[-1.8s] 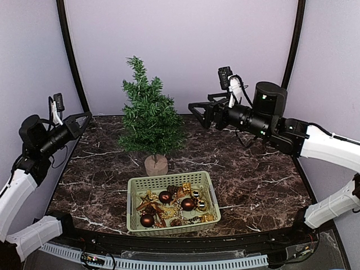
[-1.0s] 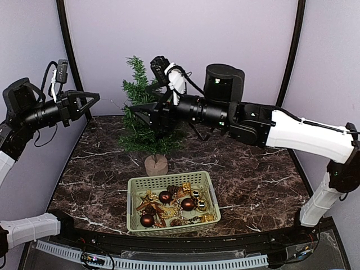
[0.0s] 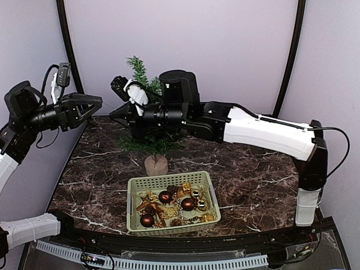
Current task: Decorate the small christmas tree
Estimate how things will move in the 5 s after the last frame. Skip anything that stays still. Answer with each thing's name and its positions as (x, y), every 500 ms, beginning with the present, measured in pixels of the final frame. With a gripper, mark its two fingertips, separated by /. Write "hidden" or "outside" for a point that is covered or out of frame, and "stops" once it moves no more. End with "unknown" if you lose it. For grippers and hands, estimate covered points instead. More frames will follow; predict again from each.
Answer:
small green christmas tree: (152, 119) (152, 119) (152, 119) (152, 119) (152, 119) (152, 119) (152, 119) (152, 119) (150, 118) (148, 117) (144, 114)
thin wire string lights: (130, 106) (138, 111) (147, 112) (153, 113) (157, 114) (158, 114) (155, 111) (153, 111) (152, 112) (150, 114) (147, 115)
left gripper: (102, 105)/(102, 98) (111, 105)/(110, 102) (117, 109)/(116, 107) (121, 112)/(119, 110) (123, 113)/(122, 111) (125, 117)/(124, 114) (124, 131)/(123, 129) (123, 137)/(122, 135) (122, 136)/(120, 134) (120, 130)/(118, 128) (118, 115)/(116, 112)
right gripper: (109, 115)/(112, 113) (129, 139)/(131, 137) (154, 136)/(155, 134) (171, 125)/(173, 123) (182, 122)/(183, 120) (188, 107)/(189, 105) (178, 97)/(180, 95) (174, 99)/(175, 97) (174, 112)/(175, 110) (172, 121)/(174, 119) (168, 125)/(170, 122)

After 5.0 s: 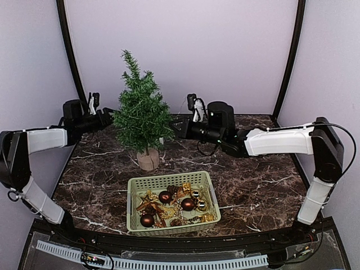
small green christmas tree: (143, 114) (145, 115) (145, 115) (145, 115) (145, 115) (145, 115) (145, 115) (145, 115) (145, 115) (141, 109) (142, 106)
left gripper: (118, 114)/(116, 111) (109, 121)/(107, 119) (119, 131)/(117, 129) (131, 143)/(126, 136) (134, 144)/(128, 137) (133, 144)/(127, 137) (132, 145)/(127, 140) (132, 147)/(129, 144) (129, 148)/(128, 146) (118, 135)/(117, 133) (115, 118)/(114, 116)
right gripper: (168, 125)/(170, 123) (173, 115)/(175, 114) (184, 119)/(188, 116) (187, 118)/(192, 116) (170, 121)/(173, 119) (154, 124)/(156, 121) (159, 127)/(161, 124) (176, 131)/(177, 129) (185, 139)/(187, 137) (181, 151)/(183, 149) (172, 142)/(173, 140)

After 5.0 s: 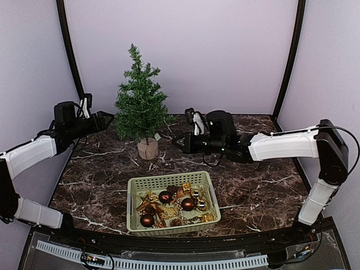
small green christmas tree: (142, 106) (142, 106) (141, 107) (135, 112) (130, 112) stops
thin wire string lights: (145, 109) (145, 109) (143, 109) (136, 113) (130, 114) stops
left gripper: (115, 117)/(114, 115) (127, 128)/(124, 125) (142, 142)/(135, 138) (127, 140)/(123, 136) (115, 141)/(113, 138) (115, 141)/(113, 138) (114, 142)/(112, 139) (110, 142)/(107, 139) (104, 139)/(99, 137) (100, 142)/(94, 138) (116, 164)/(111, 159)
right gripper: (171, 141)/(173, 140) (173, 132)/(175, 130) (180, 122)/(182, 120) (179, 133)/(181, 131) (167, 139)/(169, 137) (163, 118)/(165, 117) (153, 125)/(156, 123) (157, 127)/(161, 124) (170, 126)/(176, 122) (185, 125)/(193, 121) (196, 155)/(203, 150)

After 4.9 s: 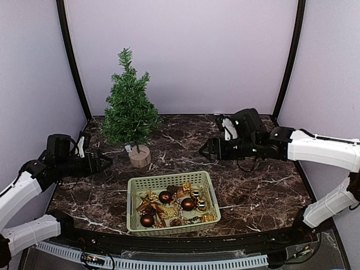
brown ball ornament: (188, 204) (188, 204) hidden hidden hidden hidden (159, 110) (156, 110) (156, 109) (152, 104) (146, 97)
left gripper: (113, 162)/(109, 157) (133, 178)/(130, 175) (133, 175)/(129, 173) (133, 174)/(129, 171) (128, 162)/(125, 160) (136, 153)/(134, 149) (147, 146)/(146, 139) (151, 141)/(149, 135) (148, 140)/(146, 137) (139, 132)/(137, 130) (129, 121)/(127, 119)
right gripper: (199, 152)/(205, 146) (182, 179)/(190, 175) (183, 206)/(192, 199) (184, 213)/(192, 207) (180, 188)/(186, 182) (167, 155)/(174, 149) (153, 122)/(161, 116) (147, 114)/(155, 108) (147, 113)/(154, 107) (143, 107)/(152, 102) (137, 99)/(148, 95)

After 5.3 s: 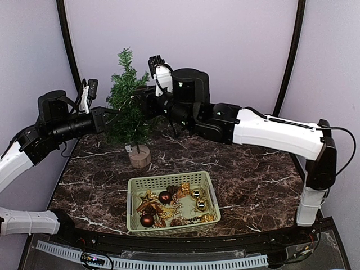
brown ball ornament: (142, 92) (148, 84) (153, 78) (156, 82) (156, 84) (159, 84) (161, 81) (157, 82) (154, 84) (151, 83) (150, 83)
left gripper: (121, 114)/(120, 111) (127, 103)/(125, 101) (133, 93)/(131, 91) (137, 94)/(136, 92) (138, 95)/(137, 93) (138, 97)/(136, 94) (137, 96)/(135, 94) (135, 96)/(134, 94) (134, 95)/(132, 93) (133, 90)/(131, 88) (132, 86)/(130, 84)
right gripper: (134, 94)/(145, 90) (139, 86)/(151, 83) (144, 79)/(157, 76) (148, 82)/(160, 80) (147, 84)/(160, 82) (151, 85)/(163, 82) (152, 81)/(165, 80) (149, 83)/(161, 81) (146, 85)/(158, 83) (144, 84)/(155, 81) (143, 83)/(153, 80)

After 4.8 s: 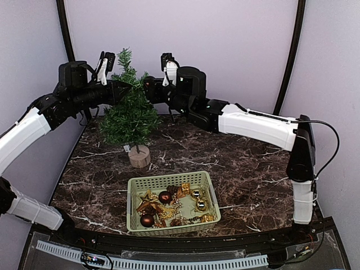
brown ball ornament: (150, 82) (150, 83) (147, 90) (143, 97) stops
left gripper: (133, 87)/(131, 85) (130, 86)/(128, 84) (131, 86)/(129, 84) (120, 87)/(117, 84) (118, 117)/(115, 114) (125, 164)/(122, 161) (132, 178)/(130, 175) (132, 173)/(129, 170) (130, 173)/(128, 170) (131, 176)/(128, 173) (133, 180)/(130, 177)
right gripper: (143, 83)/(153, 80) (143, 84)/(154, 80) (141, 90)/(151, 86) (153, 90)/(163, 87) (172, 107)/(185, 103) (184, 161)/(194, 156) (187, 194)/(196, 191) (185, 195)/(193, 192) (183, 193)/(190, 190) (184, 196)/(191, 193) (186, 202)/(194, 199)

